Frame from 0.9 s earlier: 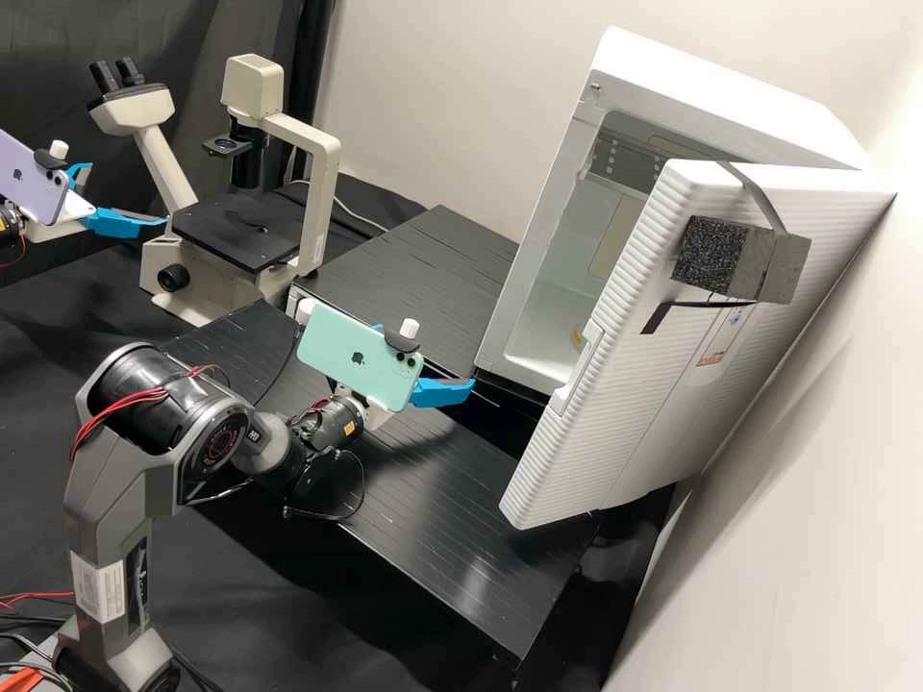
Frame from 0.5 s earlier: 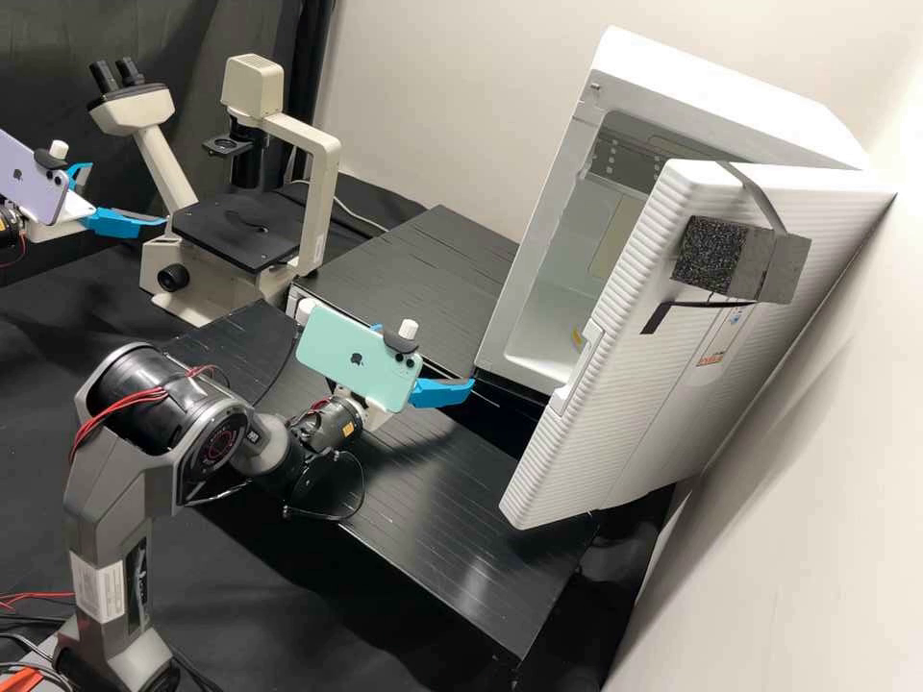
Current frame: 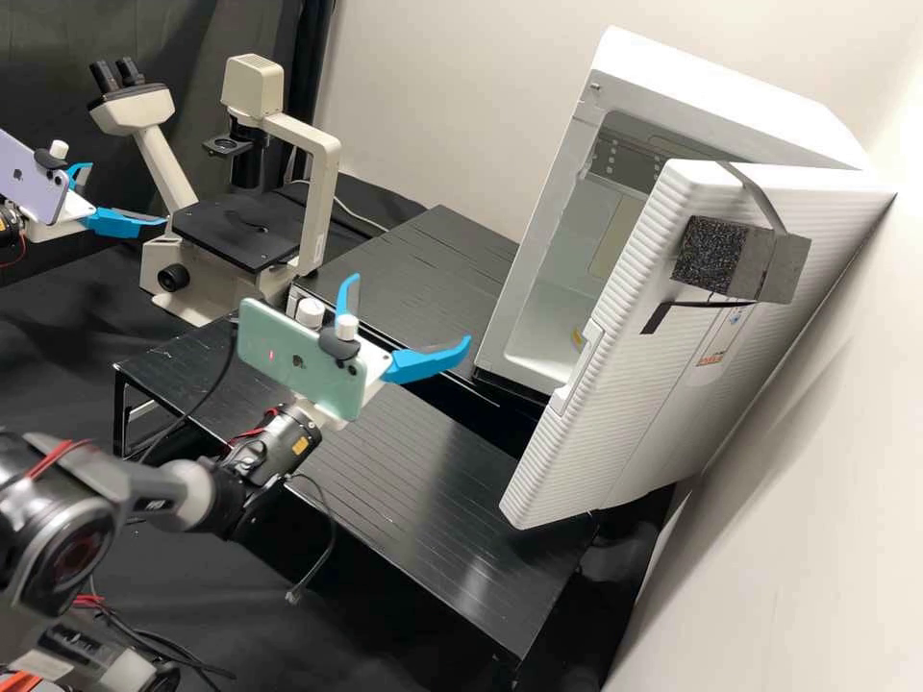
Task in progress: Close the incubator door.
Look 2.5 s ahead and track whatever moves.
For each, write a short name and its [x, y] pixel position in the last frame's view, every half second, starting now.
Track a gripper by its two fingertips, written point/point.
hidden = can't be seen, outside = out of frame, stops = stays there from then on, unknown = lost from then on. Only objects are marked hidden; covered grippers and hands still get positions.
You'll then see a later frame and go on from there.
white ribbed incubator door: [685, 334] [685, 334] [685, 334] [684, 333] [676, 317] [665, 275]
right gripper with blue fingers: [358, 274]/[470, 336] [415, 294]/[519, 381] [458, 336]/[551, 431] [492, 366]/[576, 470] [472, 338]/[558, 440] [389, 271]/[493, 339]

